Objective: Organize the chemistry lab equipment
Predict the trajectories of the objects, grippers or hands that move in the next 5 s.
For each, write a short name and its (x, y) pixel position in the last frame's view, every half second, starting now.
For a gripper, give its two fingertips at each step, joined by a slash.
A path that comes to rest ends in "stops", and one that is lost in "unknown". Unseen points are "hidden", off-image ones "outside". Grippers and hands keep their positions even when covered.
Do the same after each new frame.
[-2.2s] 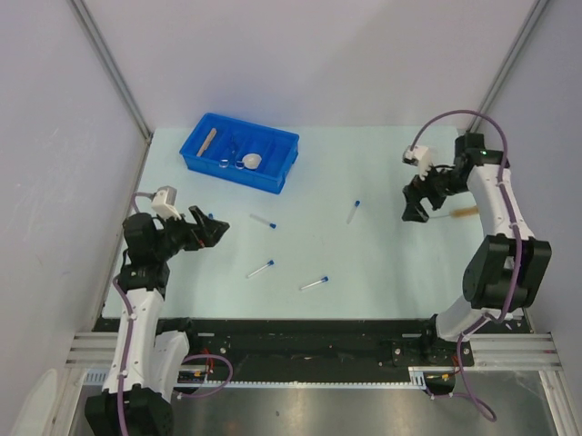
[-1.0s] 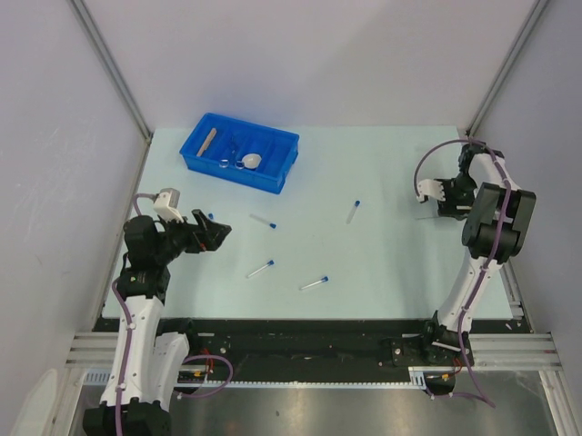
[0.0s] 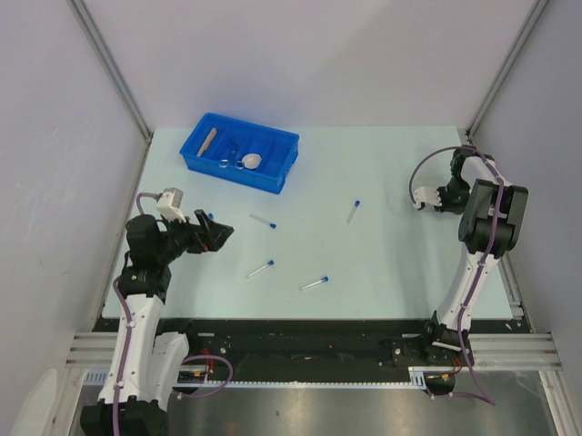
test tube brush with tan bristles: hidden (444, 208) hidden hidden hidden (343, 245) (275, 179) (268, 157) (272, 159) (275, 163) (278, 165)
robot's left gripper: (208, 228)/(232, 228) (237, 243)/(250, 240) (299, 259)/(307, 254) (346, 280)/(352, 275) (354, 279)/(354, 279) (333, 273)/(333, 273) (274, 213)/(274, 213) (264, 174)/(264, 174) (267, 177)/(267, 177) (269, 176)/(270, 176) (258, 172)/(269, 170)
robot's right gripper: (458, 213)/(457, 213) (433, 208)/(433, 208) (376, 239)/(376, 239) (361, 258)/(361, 258) (363, 262)/(363, 262) (367, 267)/(353, 248) (362, 252)/(368, 215) (372, 238)/(386, 216) (389, 236)/(403, 223) (391, 239)/(406, 226) (393, 240)/(408, 226)

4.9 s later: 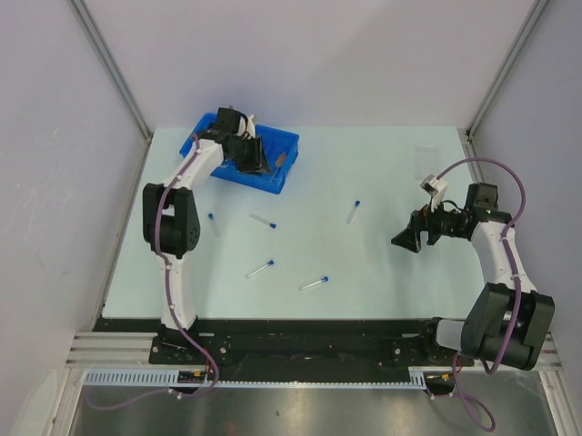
clear test tube rack: (428, 163) (428, 163) (428, 163) (428, 163) (428, 163) (428, 163) (428, 164) (424, 190) (411, 222) (378, 251) (367, 259)
robot's left gripper: (263, 174)/(271, 172) (230, 171)/(253, 171) (203, 202)/(231, 201) (201, 217)/(230, 218) (200, 217)/(229, 218) (200, 218)/(229, 218) (200, 218)/(229, 219) (199, 218)/(229, 218) (201, 217)/(230, 218) (207, 217)/(235, 220) (222, 218)/(247, 226)
robot's right gripper: (392, 240)/(407, 226) (399, 238)/(417, 223) (410, 208)/(436, 199) (421, 175)/(451, 176) (420, 161)/(447, 165) (417, 167)/(444, 172) (419, 169)/(441, 173) (414, 193)/(436, 195) (402, 225)/(425, 220) (378, 264)/(392, 246) (373, 277)/(378, 253)

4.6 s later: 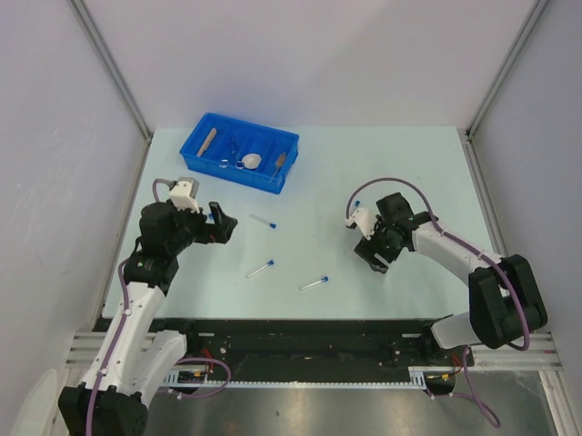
blue-capped test tube: (314, 283) (314, 283) (314, 283) hidden hidden hidden hidden (325, 275) (332, 264) (332, 264) (341, 253)
robot's left gripper: (207, 216)/(235, 220) (229, 220)/(253, 230) (270, 248)/(287, 267) (295, 277)/(311, 296) (304, 282)/(316, 297) (308, 288)/(311, 291) (306, 290)/(307, 292) (323, 280)/(325, 282) (334, 277)/(335, 278) (333, 273)/(334, 274) (289, 242)/(313, 256)
robot's right gripper: (375, 267)/(386, 247) (374, 279)/(380, 255) (378, 249)/(387, 221) (368, 237)/(379, 213) (372, 240)/(384, 219) (370, 242)/(381, 219) (363, 255)/(371, 230) (346, 258)/(353, 243) (336, 262)/(342, 257) (336, 261)/(336, 261) (346, 246)/(348, 245)

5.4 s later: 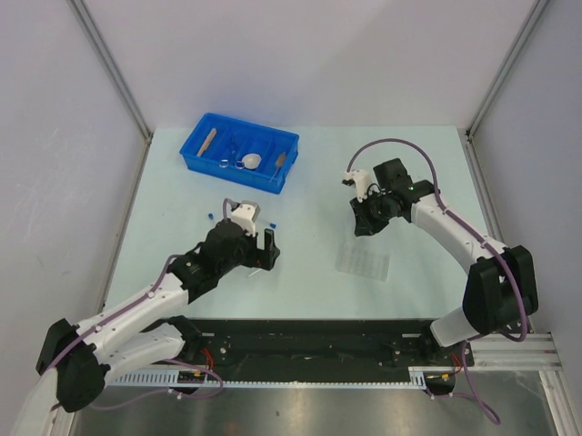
blue-capped test tube: (353, 235) (352, 237) (351, 239) (349, 242) (348, 245) (347, 249) stops
robot's left gripper: (250, 242)/(278, 250) (247, 249)/(274, 256) (247, 249)/(274, 256) (246, 250)/(274, 256) (245, 250)/(273, 256) (245, 250)/(273, 256) (246, 251)/(274, 258) (249, 260)/(277, 266) (253, 261)/(274, 267) (255, 269)/(264, 272) (266, 272)/(266, 272)
robot's right gripper: (357, 233)/(359, 232) (355, 233)/(356, 232) (354, 234)/(355, 233) (351, 235)/(353, 234) (349, 239)/(351, 238) (347, 244)/(351, 240) (346, 248)/(352, 239) (353, 241)/(361, 227) (358, 240)/(365, 226) stops

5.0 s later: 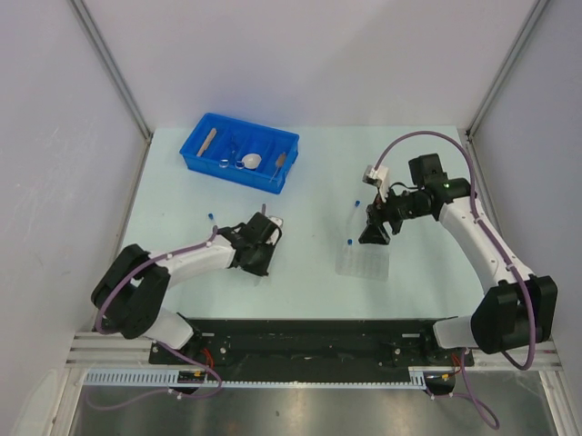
blue-capped test tube: (263, 273) (295, 251) (304, 257) (307, 258) (309, 257) (316, 258) hidden hidden hidden hidden hidden
robot's left gripper: (264, 272)/(264, 272) (297, 253)/(298, 253) (309, 259)/(309, 259) (311, 258)/(311, 258) (312, 258)/(313, 258) (291, 240)/(308, 254) (255, 237)/(280, 245) (253, 240)/(278, 248) stops
robot's right gripper: (359, 240)/(366, 223) (337, 252)/(338, 228) (313, 251)/(318, 242) (309, 253)/(313, 249) (310, 252)/(311, 251) (318, 251)/(318, 250) (341, 251)/(342, 248) (348, 248)/(349, 245) (347, 247)/(349, 244) (348, 248)/(349, 245) (349, 253)/(351, 249)

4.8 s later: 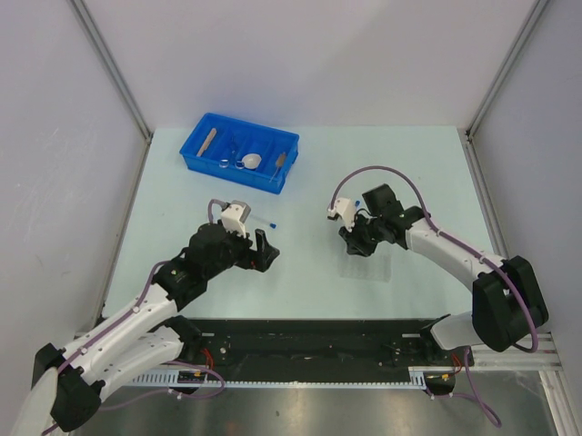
blue-capped test tube: (263, 221) hidden hidden (263, 221) (262, 221) (262, 221) (273, 228) (285, 228) (300, 212) (309, 213) (310, 214)
robot's left gripper: (252, 242)/(277, 250) (253, 242)/(279, 250) (252, 251)/(278, 242) (248, 235)/(275, 225) (254, 230)/(274, 221) (259, 226)/(267, 222) (263, 237)/(266, 236) (291, 224)/(293, 222) (299, 214)/(300, 211) (310, 216)/(311, 215) (309, 217)/(310, 216)
robot's right gripper: (349, 251)/(350, 248) (351, 254)/(355, 245) (366, 247)/(374, 232) (369, 245)/(377, 230) (369, 244)/(378, 229) (370, 244)/(378, 229) (369, 245)/(377, 230) (344, 255)/(347, 238) (311, 239)/(320, 226) (316, 211)/(328, 201) (303, 210)/(316, 211)

